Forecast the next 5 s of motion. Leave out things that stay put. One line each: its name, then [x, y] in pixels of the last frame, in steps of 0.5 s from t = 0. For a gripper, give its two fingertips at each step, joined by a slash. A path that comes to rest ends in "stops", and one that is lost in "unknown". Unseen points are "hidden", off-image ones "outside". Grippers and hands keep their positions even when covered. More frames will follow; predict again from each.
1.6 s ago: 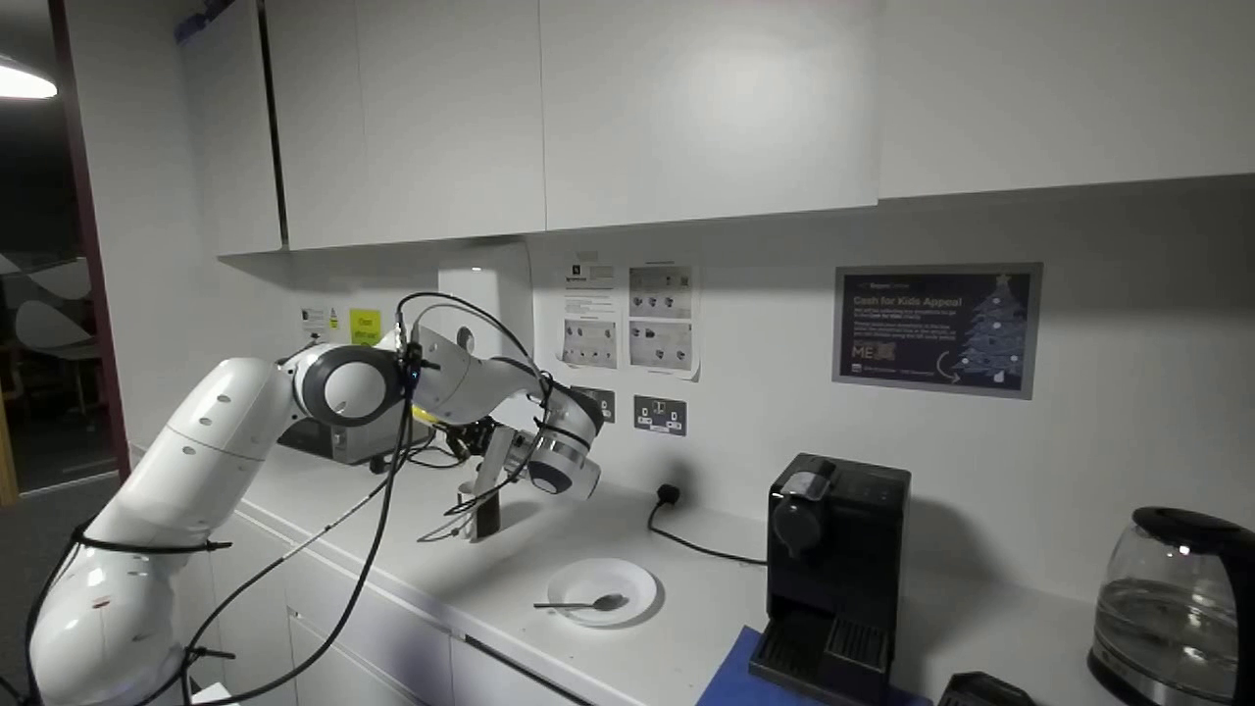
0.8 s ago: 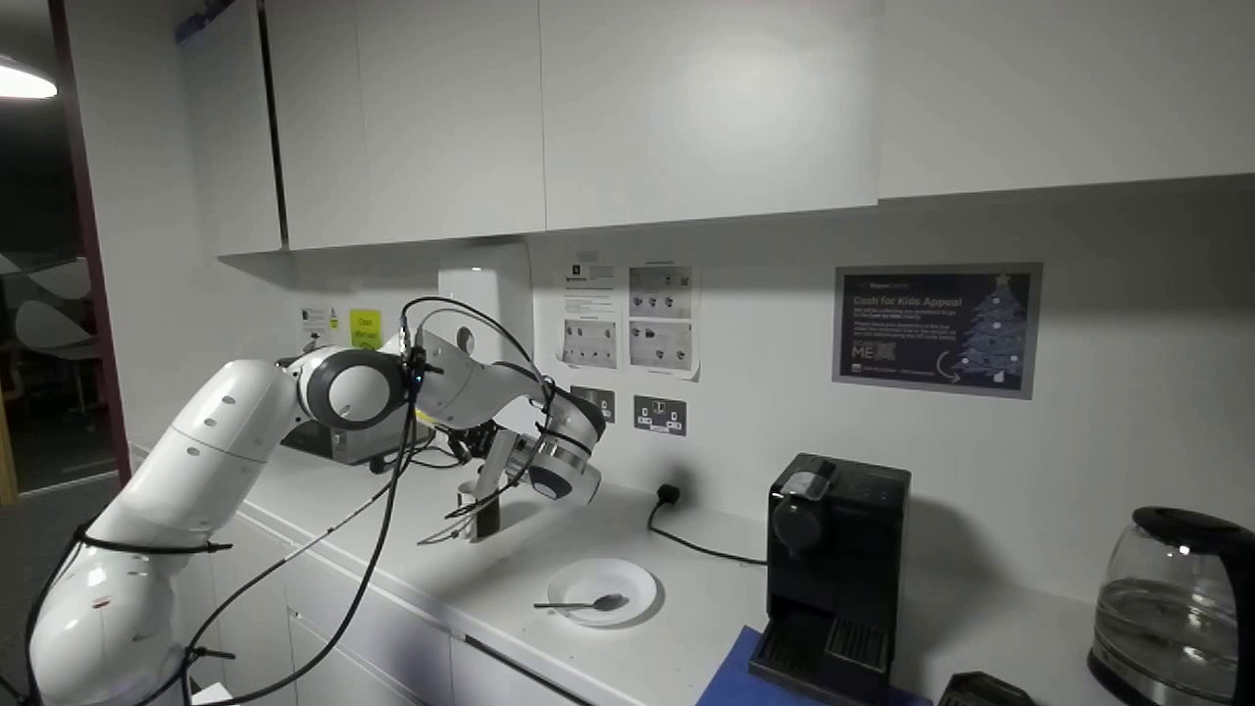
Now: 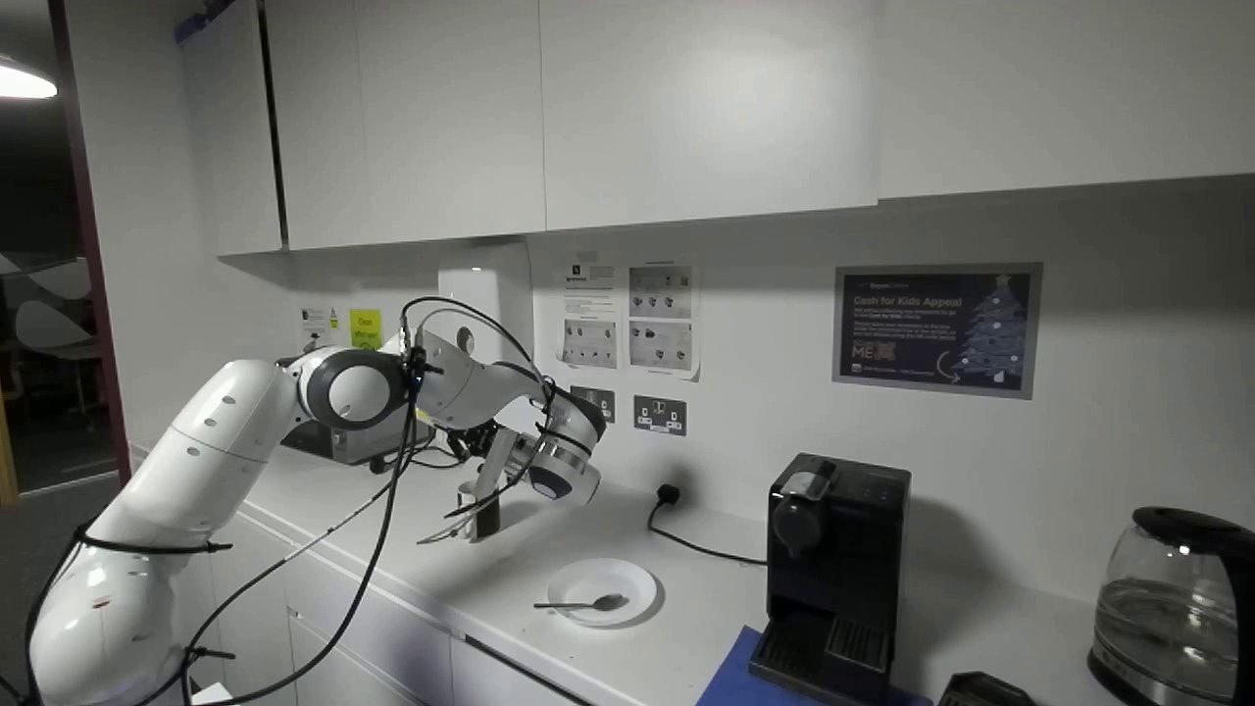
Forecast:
white mug with yellow handle: [435, 410] [435, 408] [433, 402] [425, 405] [415, 407] [406, 408] [402, 414] [401, 421] [400, 429] [400, 438] [402, 448]
gripper: [432, 420]/[435, 413] [432, 418]/[435, 411] [431, 414]/[434, 406] [420, 412]/[422, 404] [411, 415]/[411, 407] [405, 417]/[404, 409] [401, 423]/[399, 416] [398, 430]/[394, 423] [395, 438]/[390, 432] [395, 445]/[389, 440] [398, 456]/[393, 452]

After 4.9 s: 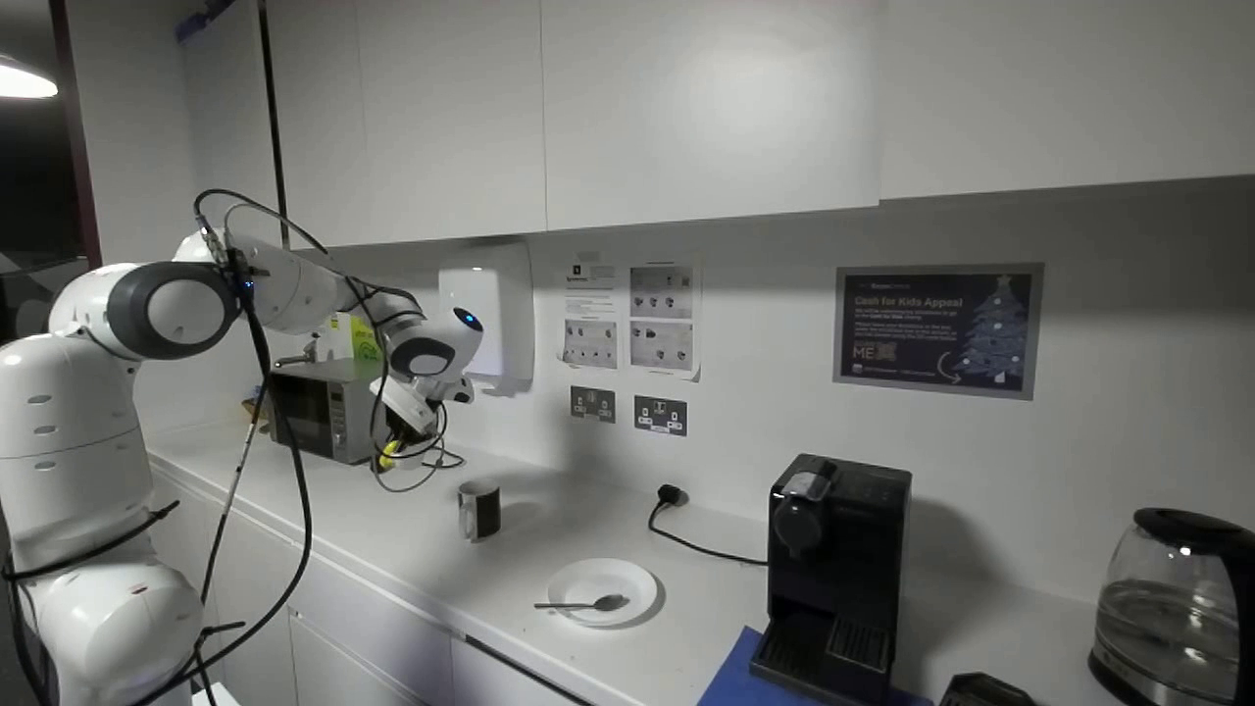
white mug with yellow handle: [400, 445] [409, 454] [418, 463] [425, 479] [428, 491] stops
gripper: [397, 453]/[392, 448] [401, 467]/[395, 463] [410, 472]/[404, 469] [417, 488]/[410, 485] [419, 495]/[413, 494] [420, 497]/[413, 496] [420, 502]/[414, 501] [420, 503]/[413, 502] [428, 500]/[407, 496] [434, 491]/[402, 486] [433, 477]/[402, 471]

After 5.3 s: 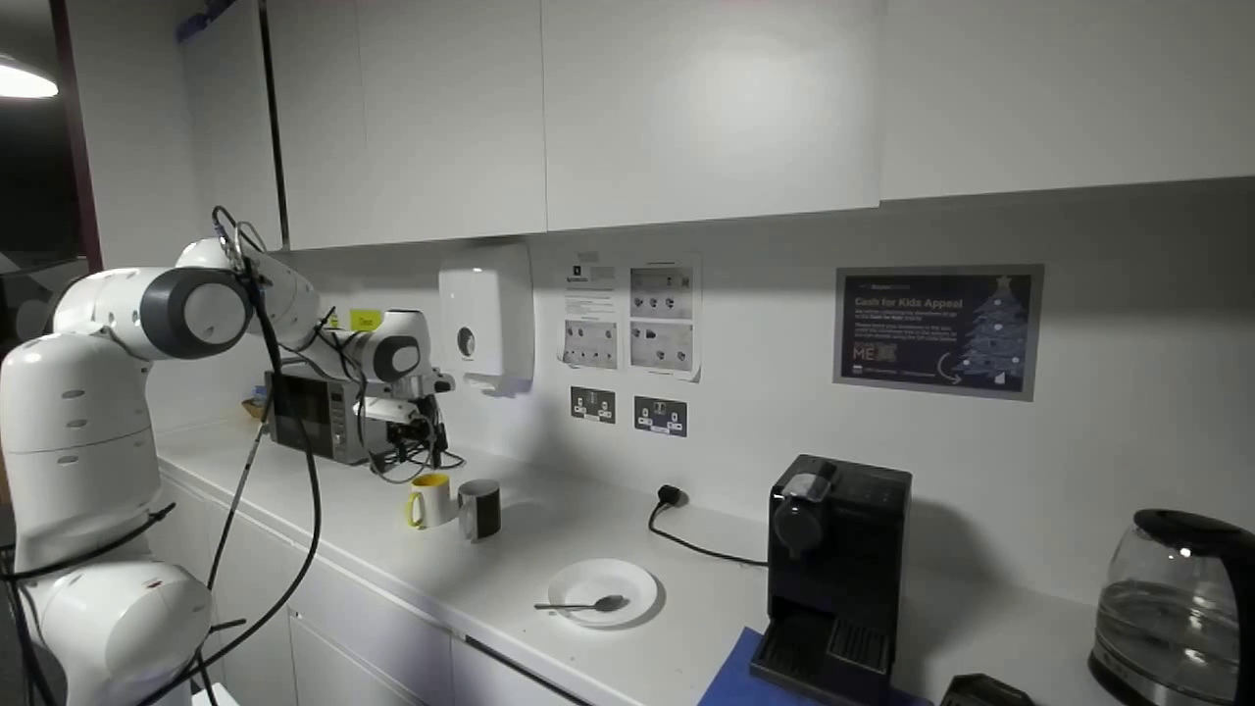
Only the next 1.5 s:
gripper: [436, 467]/[405, 461] [450, 458]/[422, 448] [461, 460]/[435, 447] [462, 468]/[434, 456]

